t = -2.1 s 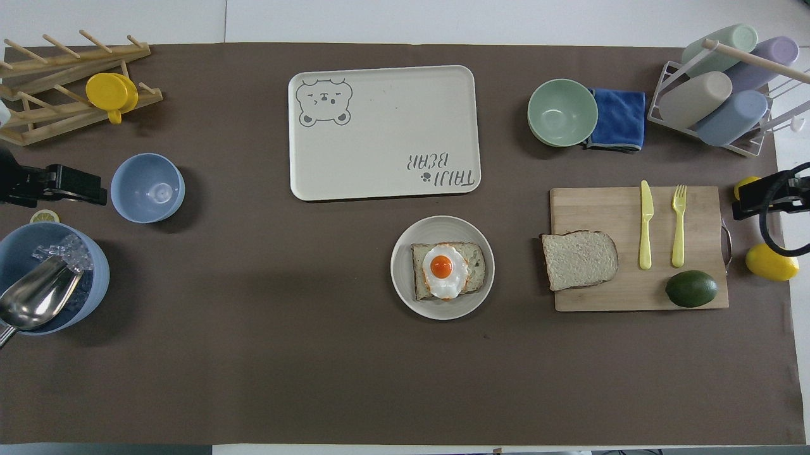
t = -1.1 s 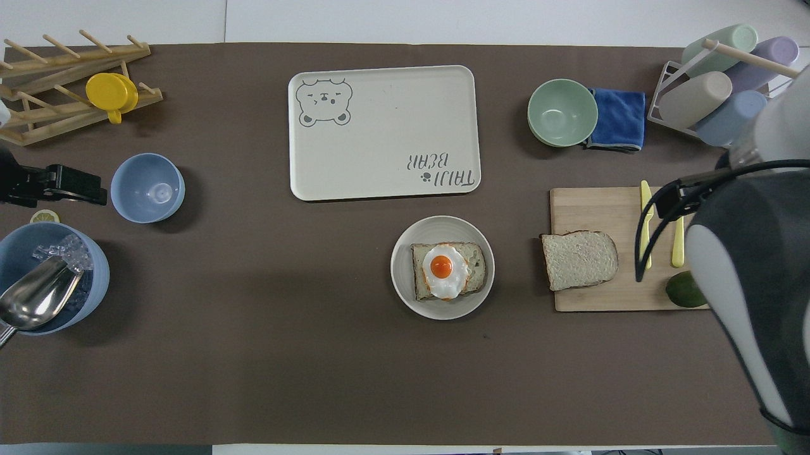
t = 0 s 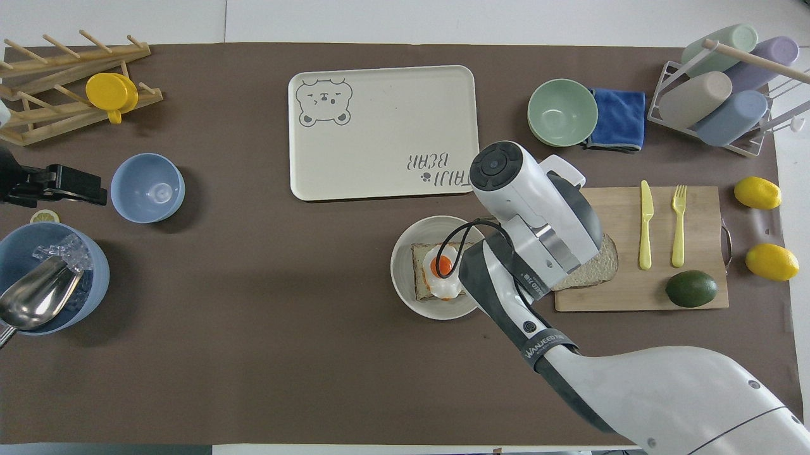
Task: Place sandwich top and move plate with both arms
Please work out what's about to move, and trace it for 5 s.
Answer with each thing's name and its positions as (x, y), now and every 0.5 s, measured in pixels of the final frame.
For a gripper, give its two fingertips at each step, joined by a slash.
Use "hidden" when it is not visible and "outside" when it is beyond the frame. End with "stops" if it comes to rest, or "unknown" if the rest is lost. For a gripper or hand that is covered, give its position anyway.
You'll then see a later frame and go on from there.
plain bread slice: (580, 259) (580, 259) (580, 259) (580, 259) (584, 258) (535, 254) (480, 253) (460, 259) (454, 263) (454, 264) hidden
robot's right gripper: (575, 238)/(528, 240) (572, 254)/(526, 255) (570, 262)/(528, 265) (577, 264)/(539, 269) (566, 267)/(553, 269) (544, 262)/(539, 263) (470, 261)/(465, 262) (442, 269)/(438, 269) (433, 271)/(429, 271) (438, 271)/(410, 270) (467, 236)/(418, 231)

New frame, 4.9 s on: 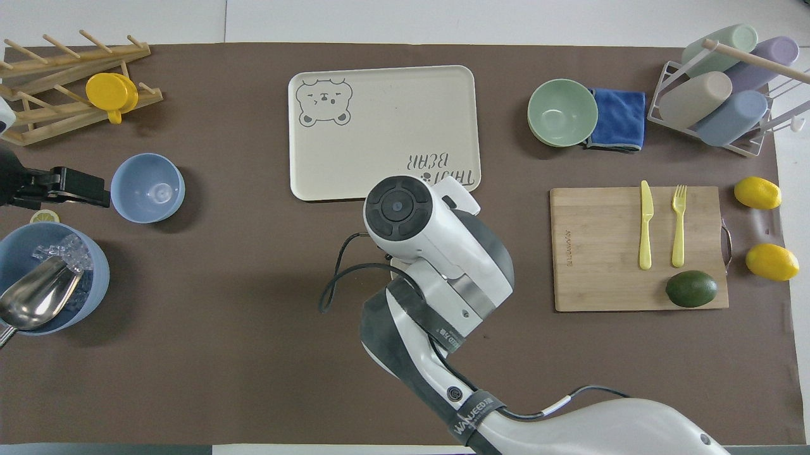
plain bread slice: hidden (454, 264) (454, 264) (454, 264) (454, 264) (454, 264) (454, 264) (454, 264) (457, 268) (447, 250) (423, 198)
round white plate: (442, 267) (442, 267) (442, 267) (442, 267) (442, 267) (442, 267) (442, 267) (442, 267) (444, 272) (433, 256) (412, 206)
bread slice with fried egg: hidden (447, 270) (447, 270) (447, 270) (447, 270) (447, 270) (447, 270) (447, 271) (449, 274) (438, 257) (415, 208)
robot's left gripper: (103, 198)/(38, 201) (166, 203)/(106, 209) (295, 209)/(245, 217) (363, 233)/(319, 239) (386, 247)/(342, 252) (402, 264)/(362, 268) (402, 272)/(383, 274) (398, 274)/(392, 275) (398, 275)/(396, 275) (387, 263)/(385, 263) (360, 216)/(358, 217)
robot's right gripper: (449, 250)/(409, 247) (586, 201)/(528, 192) (724, 217)/(656, 210) (773, 237)/(704, 234) (767, 233)/(700, 236) (794, 238)/(724, 238) (792, 239)/(723, 239) (790, 239)/(720, 240) (802, 233)/(731, 233) stops

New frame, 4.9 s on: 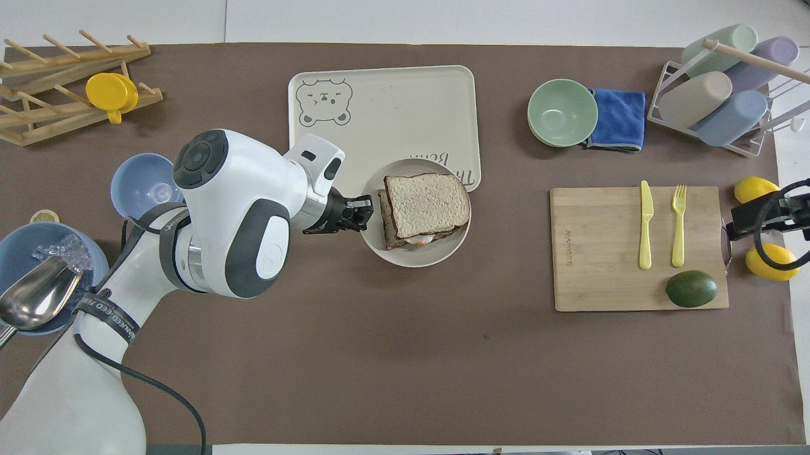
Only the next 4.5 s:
plain bread slice: (427, 205) (395, 145) (385, 125) stops
round white plate: (415, 212) (386, 155) (377, 135) stops
bread slice with fried egg: (419, 215) (389, 157) (379, 136) stops
robot's left gripper: (364, 223)/(362, 224) (333, 168)/(332, 169) (332, 149)/(330, 150) (332, 147)/(330, 148) (335, 144)/(313, 156) (264, 111)/(223, 135) (213, 124)/(164, 144) (142, 154)/(84, 168) (121, 224)/(56, 231) (116, 210)/(48, 216)

